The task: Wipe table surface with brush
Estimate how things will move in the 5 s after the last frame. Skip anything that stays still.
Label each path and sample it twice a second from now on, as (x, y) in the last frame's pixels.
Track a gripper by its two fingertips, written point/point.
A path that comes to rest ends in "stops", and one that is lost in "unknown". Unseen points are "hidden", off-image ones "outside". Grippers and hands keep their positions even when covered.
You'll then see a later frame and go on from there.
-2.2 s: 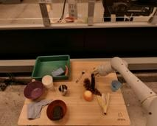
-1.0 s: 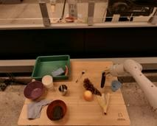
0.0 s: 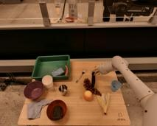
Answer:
black brush: (93, 79) (94, 87) (100, 87) (104, 84) (100, 77) (93, 81) (94, 86) (100, 86) (104, 86) (99, 85) (95, 84)
robot's right gripper: (93, 73)/(92, 72) (94, 79)/(94, 78) (102, 79)/(101, 78) (104, 74)/(103, 73) (99, 70)/(98, 69) (91, 73)/(91, 73) (92, 79)/(92, 79) (101, 81)/(101, 80) (104, 75)/(104, 74) (99, 69)/(99, 69) (92, 72)/(91, 72)

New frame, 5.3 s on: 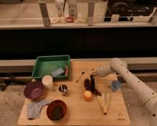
black brush: (93, 83) (98, 89) (101, 83) (100, 78) (96, 76) stops
robot's right gripper: (92, 77)/(92, 76) (99, 81)/(98, 80) (103, 75)/(103, 74) (99, 70)/(99, 69) (94, 70)/(94, 69) stops

